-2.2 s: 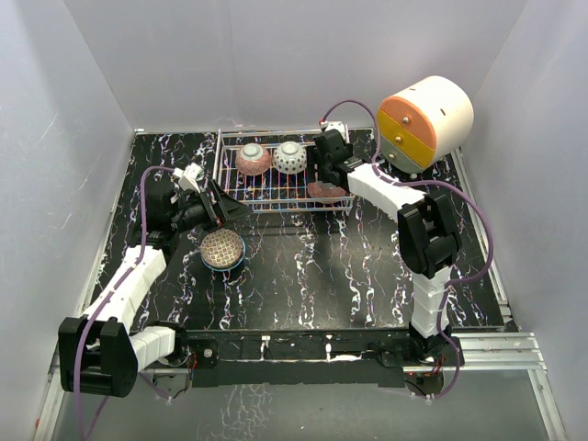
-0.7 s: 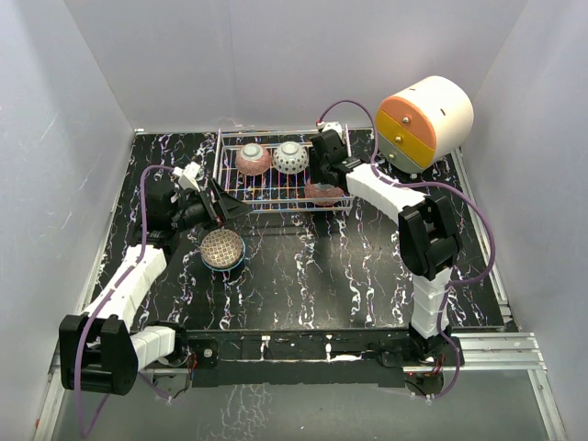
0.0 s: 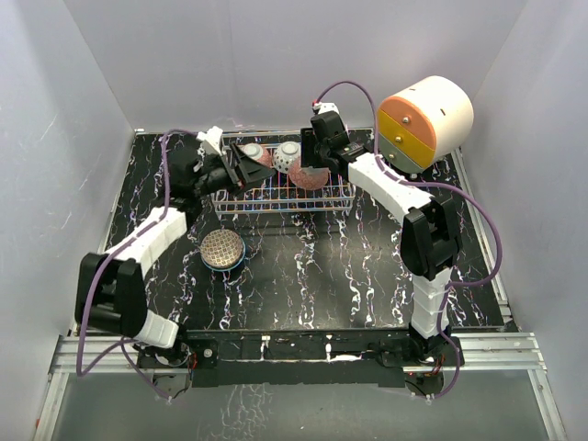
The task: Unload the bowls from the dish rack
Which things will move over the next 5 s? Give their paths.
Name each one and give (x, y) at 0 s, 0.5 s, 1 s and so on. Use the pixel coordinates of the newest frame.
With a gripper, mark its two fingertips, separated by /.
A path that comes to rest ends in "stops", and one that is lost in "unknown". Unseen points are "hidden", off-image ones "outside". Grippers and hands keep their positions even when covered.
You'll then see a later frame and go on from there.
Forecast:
pink bowl with dark floral interior: (309, 173) (310, 163) (299, 164) (298, 166) (293, 170) (284, 155) (243, 202) (219, 233) (216, 246) (219, 249) (220, 249)
robot's left gripper: (262, 180)/(274, 171) (273, 174)/(281, 161) (289, 175)/(293, 163) (295, 167)/(295, 162) (295, 164)/(295, 164) (292, 154)/(293, 153) (262, 199)/(263, 200) (225, 248)/(227, 248) (230, 247)/(232, 248) (232, 251)/(233, 252) (234, 255)/(235, 256)
robot's right gripper: (304, 159)/(320, 158) (308, 148)/(323, 150) (300, 148)/(313, 151) (299, 150)/(311, 153) (301, 150)/(308, 152) (319, 144)/(333, 148) (323, 147)/(337, 152) (321, 155)/(335, 159) stops

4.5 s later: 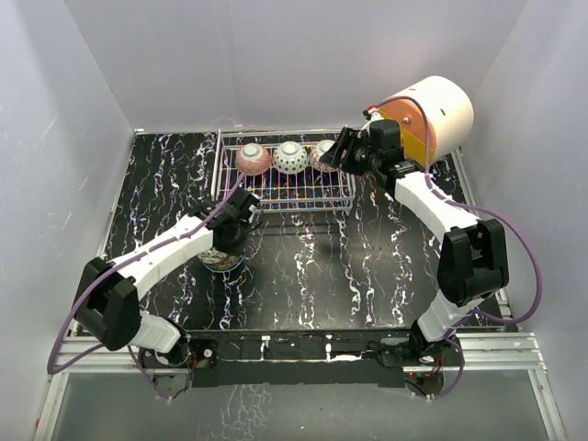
robot's left gripper: (232, 251)/(234, 252) (234, 256)/(235, 256) (233, 253)/(237, 255) (233, 252)/(248, 258) (240, 251)/(247, 253) (240, 252)/(242, 253) (239, 253)/(248, 257) (229, 235)/(257, 245) (225, 217)/(257, 219) stops
robot's right gripper: (321, 158)/(336, 163) (321, 158)/(336, 163) (322, 158)/(337, 163) (322, 158)/(337, 163) (322, 159)/(337, 163) (322, 160)/(337, 165) (318, 160)/(333, 165) (301, 153)/(328, 153) (316, 141)/(344, 142) (315, 145)/(339, 146) (322, 144)/(337, 145)

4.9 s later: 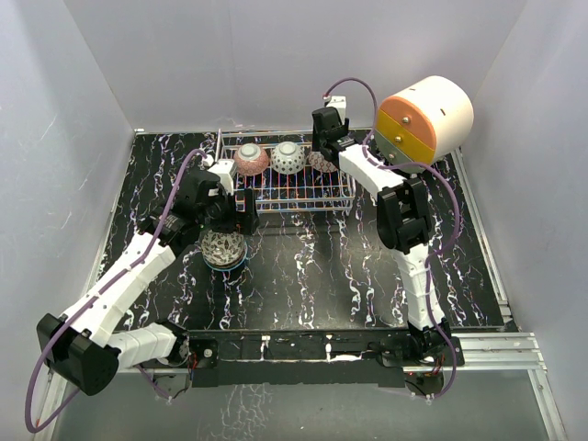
red-and-white patterned bowl with blue interior: (324, 158) (324, 163) (324, 166) (320, 165) (315, 161) (314, 162) (306, 163) (304, 160) (301, 160) (299, 162) (298, 164)
robot's left gripper: (228, 218)/(260, 222) (229, 219)/(260, 222) (229, 219)/(260, 222) (234, 218)/(264, 221) (266, 193)/(291, 191) (279, 172)/(295, 163) (287, 171)/(297, 161) (295, 164)/(298, 154) (296, 158)/(296, 153) (297, 157)/(297, 156) (299, 162)/(300, 161)
robot's right gripper: (323, 144)/(337, 145) (320, 148)/(338, 149) (322, 151)/(337, 152) (320, 151)/(335, 151) (315, 139)/(330, 141) (314, 147)/(327, 151) (309, 146)/(321, 151) (306, 141)/(318, 147) (305, 142)/(315, 148) (306, 143)/(311, 147) (317, 137)/(328, 144)

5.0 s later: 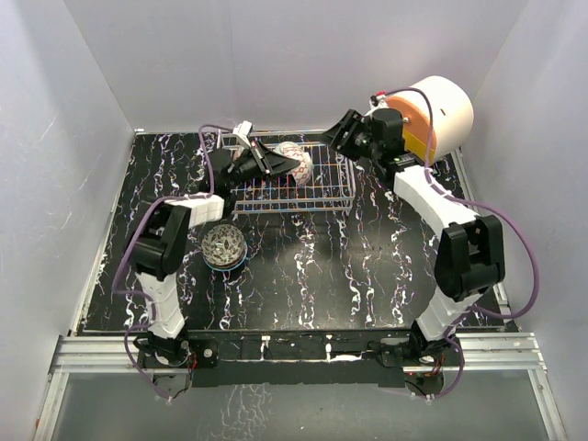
red-and-white patterned bowl with blue interior: (298, 164) (269, 160) (216, 219) (212, 240) (217, 243) (219, 244) stops
robot's left gripper: (299, 162)/(300, 162) (282, 158)/(283, 158) (238, 218)/(239, 218) (229, 245)/(230, 246) (234, 249)/(235, 249) (232, 249)/(238, 251) (239, 242)/(256, 248) (226, 214)/(245, 212) (232, 216)/(236, 204) (231, 203)/(232, 194) (230, 206)/(233, 196)
robot's right gripper: (319, 137)/(330, 144) (337, 144)/(349, 151) (337, 152)/(350, 159) (337, 158)/(349, 165) (337, 162)/(349, 169) (337, 163)/(349, 169) (326, 161)/(342, 167) (290, 153)/(317, 153) (286, 148)/(312, 145) (280, 147)/(305, 142) (280, 149)/(301, 145)

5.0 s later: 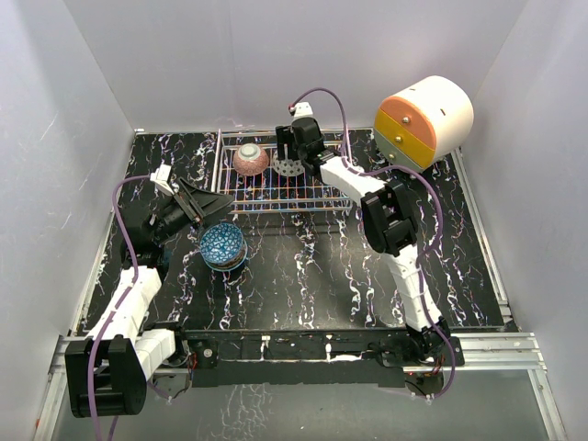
white dotted bowl with red interior: (288, 162) (288, 164) (291, 166) (298, 148) (302, 141) (298, 150) (296, 154) (293, 156) (279, 155) (243, 189) (217, 225)
robot's left gripper: (230, 206)/(233, 196) (230, 207)/(233, 197) (230, 202)/(233, 192) (255, 175)/(260, 165) (271, 165)/(276, 152) (286, 155)/(284, 144) (291, 151)/(288, 144) (291, 148)/(291, 148) (291, 155)/(291, 155) (254, 192)/(254, 192) (240, 231)/(241, 231)
robot's right gripper: (280, 149)/(301, 146) (284, 150)/(298, 148) (286, 151)/(300, 149) (295, 131)/(310, 131) (305, 122)/(318, 125) (298, 131)/(309, 136) (296, 135)/(307, 140) (298, 131)/(306, 135) (323, 131)/(337, 140) (331, 150)/(346, 158) (331, 155)/(348, 162)

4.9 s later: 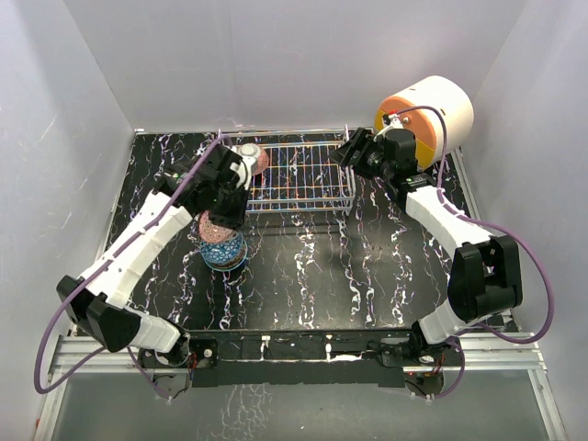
white dotted bowl with red interior: (219, 224) (210, 231) (216, 241) (219, 242) stops
robot's left gripper: (241, 228)/(242, 228) (232, 238)/(233, 239) (236, 249)/(238, 249) (235, 249)/(242, 251) (237, 225)/(258, 230) (209, 202)/(231, 190) (213, 210)/(228, 196) (214, 216)/(230, 203) (214, 217)/(230, 203) (214, 221)/(230, 207) (214, 223)/(231, 209)
robot's right gripper: (331, 154)/(347, 162) (334, 154)/(351, 161) (335, 159)/(353, 166) (339, 160)/(358, 166) (318, 155)/(342, 158) (263, 148)/(289, 144) (243, 156)/(268, 147) (241, 157)/(263, 149) (243, 152)/(256, 147) stops

